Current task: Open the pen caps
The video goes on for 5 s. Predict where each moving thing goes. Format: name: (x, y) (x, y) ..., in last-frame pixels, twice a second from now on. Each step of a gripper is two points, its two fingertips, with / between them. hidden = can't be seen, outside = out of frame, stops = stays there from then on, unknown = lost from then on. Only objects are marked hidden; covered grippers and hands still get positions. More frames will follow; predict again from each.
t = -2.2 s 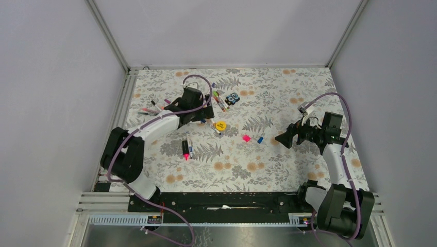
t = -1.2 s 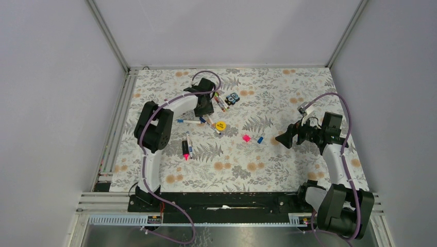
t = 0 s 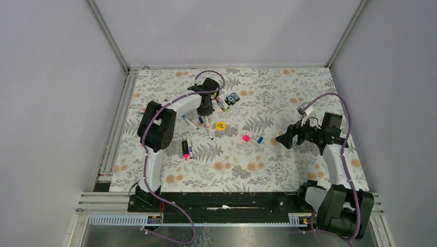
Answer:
white pen with orange tip: (207, 119) (211, 117) (236, 123) (244, 125) (252, 127) (259, 129) (260, 134) (261, 136) (261, 136) (260, 133) (258, 127)
orange pen cap: hidden (210, 106) (235, 110) (243, 112) (251, 114) (258, 116) (259, 122) hidden hidden hidden hidden
robot's left gripper: (205, 115)/(207, 114) (210, 113)/(212, 113) (236, 119)/(237, 119) (255, 123)/(256, 123) (259, 120)/(260, 121) (246, 117)/(257, 118) (246, 117)/(254, 118) (260, 122)/(264, 123) (263, 123)/(264, 123) (260, 116)/(260, 116) (257, 110)/(258, 110)
robot's right gripper: (276, 138)/(287, 129) (274, 139)/(284, 130) (263, 136)/(266, 129) (257, 131)/(257, 130) (254, 132)/(254, 132) (256, 138)/(256, 137) (258, 142)/(258, 142) (257, 143)/(257, 142) (258, 143)/(257, 143) (256, 138)/(256, 138) (255, 133)/(255, 132)

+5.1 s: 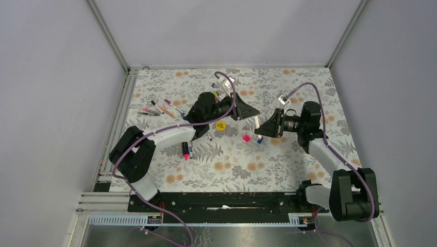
white pen with orange tip: (257, 126) (255, 139) (274, 129) (285, 125) (294, 122) stops
short blue pen cap: (260, 140) hidden (260, 140) (260, 140) (260, 140) hidden (253, 139) stops
robot's left gripper: (257, 108)/(258, 108) (234, 54)/(235, 54) (227, 59)/(228, 59) (251, 121)/(252, 121) (266, 138)/(268, 138) (266, 141)/(267, 141) (262, 138)/(264, 138) (257, 135)/(259, 135) (256, 135)/(259, 135) (255, 135)/(260, 135) (256, 124)/(263, 124)
robot's right gripper: (255, 132)/(255, 131) (253, 145)/(253, 144) (269, 135)/(269, 134) (286, 127)/(287, 127) stops

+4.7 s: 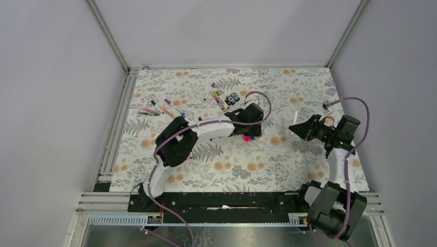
white pen with orange tip: (294, 122) (292, 122) (283, 126) (281, 128) (273, 128) (238, 134) (208, 146) (196, 152) stops
robot's left gripper: (255, 133)/(261, 134) (254, 120)/(268, 122) (273, 119)/(284, 120) (282, 120)/(285, 120) (279, 120)/(280, 120) (239, 118)/(240, 118) (201, 138)/(203, 138) (194, 146)/(196, 146) (192, 144)/(197, 143) (185, 133)/(203, 129) (178, 126)/(196, 122)
robot's right gripper: (290, 127)/(291, 126) (287, 127)/(288, 127) (279, 131)/(279, 130) (276, 133)/(277, 132) (276, 135)/(277, 130) (276, 135)/(281, 129) (277, 135)/(285, 130) (277, 135)/(285, 130) (277, 135)/(285, 130) (278, 134)/(286, 129) (258, 131)/(266, 124)

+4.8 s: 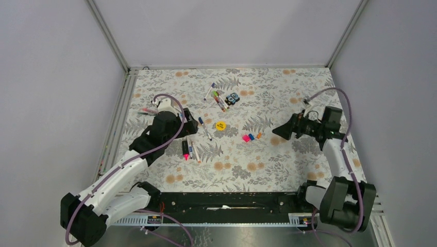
white pen with dark blue tip: (206, 128) (206, 128) (206, 128) (206, 128) (208, 127) (212, 124) (225, 123) (239, 133) (250, 145) (251, 149) (252, 153)
slim dark blue pen cap: (201, 120) (201, 120) hidden hidden hidden hidden (223, 120) (231, 130) (243, 144) hidden hidden
robot's left gripper: (178, 127)/(197, 122) (171, 129)/(190, 124) (156, 129)/(175, 122) (153, 130)/(172, 122) (153, 130)/(172, 122) (161, 131)/(179, 124) (180, 128)/(195, 124) (213, 136)/(223, 132) (237, 148)/(243, 145) (242, 151)/(246, 148) (246, 154)/(248, 153)
robot's right gripper: (273, 130)/(281, 126) (225, 139)/(233, 126) (199, 137)/(209, 127) (204, 134)/(211, 128) (210, 129)/(211, 128) (211, 126)/(211, 126) (228, 122)/(228, 122) (253, 141)/(253, 141) (256, 147)/(256, 147) (255, 150)/(255, 150) (254, 153)/(254, 153)

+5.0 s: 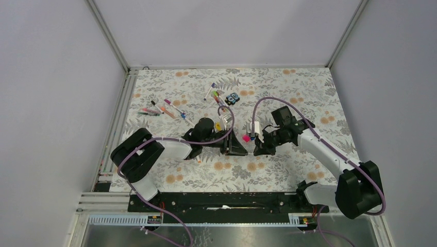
white pen with dark blue tip: (252, 154) (252, 155) (248, 133) (251, 127) (254, 121) (255, 122) (255, 131) (256, 139) (257, 136) (257, 131) (259, 118)
slim dark blue pen cap: hidden hidden hidden hidden hidden (249, 128) (250, 137) (253, 144) (254, 142) (254, 138) (246, 148)
robot's left gripper: (246, 154)/(248, 153) (247, 155)/(248, 154) (241, 135)/(242, 136) (239, 120)/(240, 121) (250, 120)/(251, 121) (252, 122)/(257, 124) (229, 120)/(239, 128) (245, 141)/(253, 146) (258, 150)/(260, 151) (261, 147)/(261, 147) (252, 164)/(252, 164)
robot's right gripper: (254, 154)/(254, 154) (255, 159)/(255, 150) (253, 137)/(257, 126) (253, 113)/(253, 118) (254, 108)/(253, 115) (254, 110)/(254, 111) (253, 122)/(253, 122) (253, 127)/(253, 127) (252, 128)/(252, 128) (252, 122)/(252, 122) (257, 102)/(257, 102)

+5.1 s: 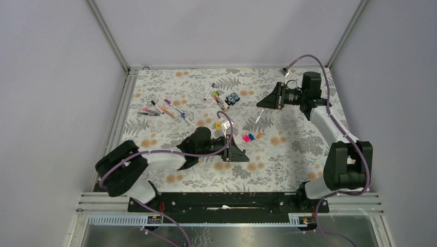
white pen with dark blue tip: (260, 115) (255, 121) (250, 119) (247, 121) (244, 121) (231, 116) stops
slim dark blue pen cap: (244, 151) (219, 137) hidden hidden hidden (203, 137) stops
robot's left gripper: (249, 159)/(249, 159) (224, 143)/(225, 143) (209, 143)/(211, 142) (205, 142)/(207, 142) (202, 139)/(207, 139) (199, 138)/(207, 137) (189, 125)/(207, 123) (181, 126)/(198, 120) (184, 124)/(195, 119) (184, 124)/(192, 120) (186, 125)/(192, 122)
robot's right gripper: (257, 104)/(257, 104) (252, 113)/(253, 113) (246, 114)/(247, 114) (243, 116)/(244, 116) (244, 117)/(245, 118) (243, 116)/(246, 118) (244, 111)/(249, 111) (262, 131)/(270, 122) (269, 131)/(278, 123) stops

